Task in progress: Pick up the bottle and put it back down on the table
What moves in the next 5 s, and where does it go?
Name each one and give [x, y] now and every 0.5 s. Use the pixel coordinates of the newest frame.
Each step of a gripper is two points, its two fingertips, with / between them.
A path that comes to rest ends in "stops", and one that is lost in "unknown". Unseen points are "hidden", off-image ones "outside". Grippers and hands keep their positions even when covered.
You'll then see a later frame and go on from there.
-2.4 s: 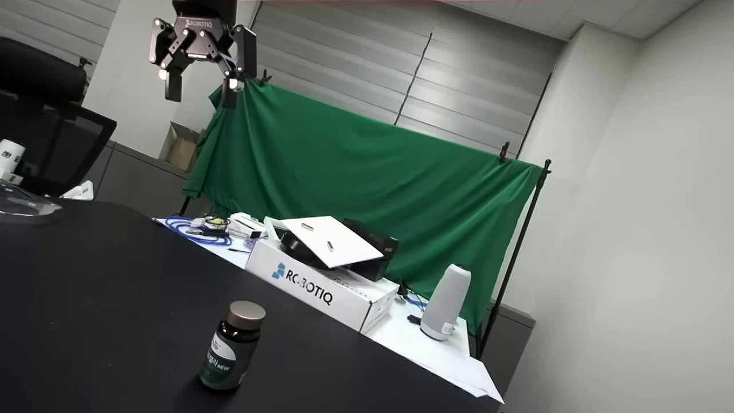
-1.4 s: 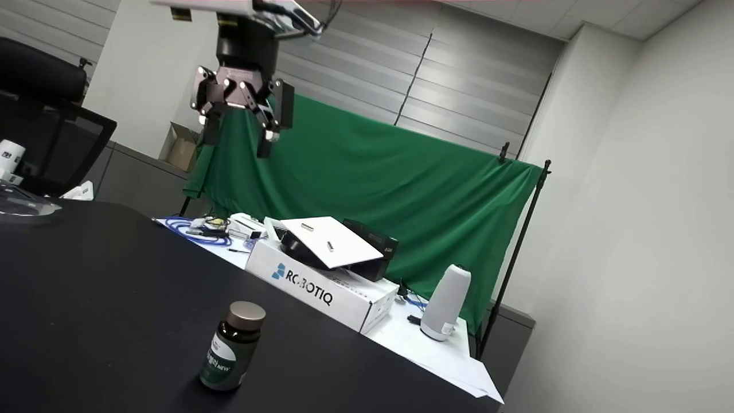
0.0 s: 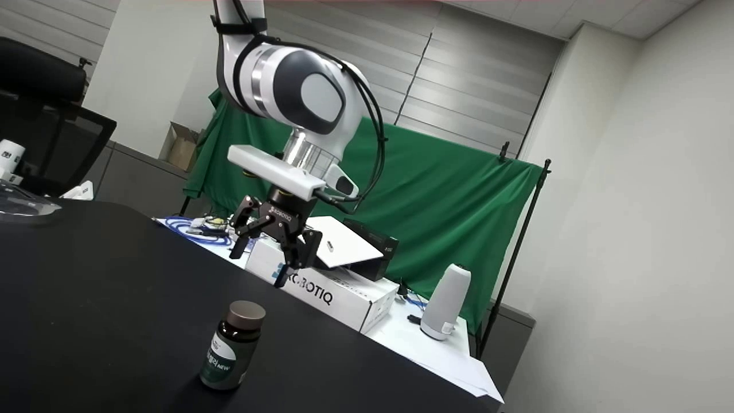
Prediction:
dark bottle with green label: [233, 345] [233, 345] [233, 345] [233, 345] [233, 345] [233, 345] [234, 346] [237, 336] [235, 295] [213, 250] [178, 238]
gripper: [277, 286]/[237, 261] [274, 301]/[233, 275] [276, 313]/[233, 288] [275, 323]/[231, 298] [276, 323]/[232, 298] [274, 325]/[229, 300] [266, 330]/[230, 309] [263, 327]/[235, 311] [260, 280]/[233, 266] [235, 232]/[205, 222] [205, 216]/[171, 209]

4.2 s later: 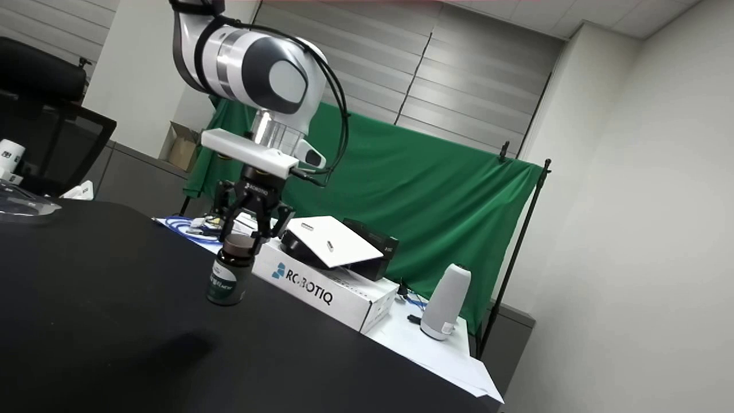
dark bottle with green label: [232, 270] [201, 239] [163, 237] [125, 240] [111, 241] [112, 241] [103, 238] [88, 235] [76, 234] [68, 245] [60, 255]
gripper: [253, 255]/[226, 244] [222, 221]/[191, 213] [189, 216]/[152, 208] [152, 214]/[107, 203] [146, 215]/[99, 203] [146, 215]/[99, 203] [150, 215]/[100, 206] [136, 209]/[89, 202] [115, 204]/[75, 201] [113, 204]/[74, 202] [108, 216]/[68, 215]

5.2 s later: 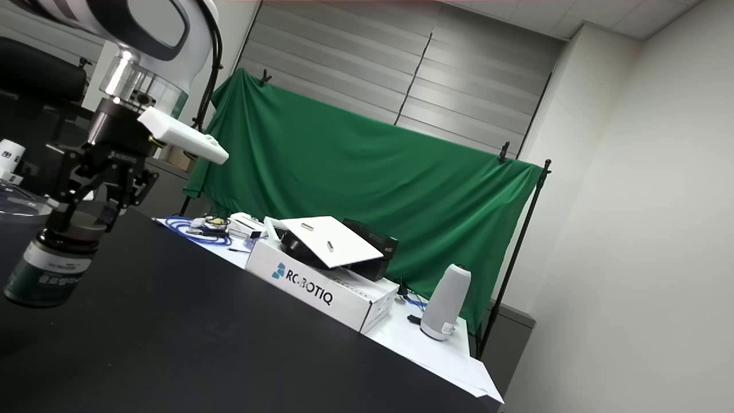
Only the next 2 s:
dark bottle with green label: [57, 259] [67, 287] [74, 297] stops
gripper: [101, 228]/[59, 228] [109, 253]/[69, 258] [110, 266]/[70, 274] [119, 263]/[68, 274] [125, 227]/[60, 230]

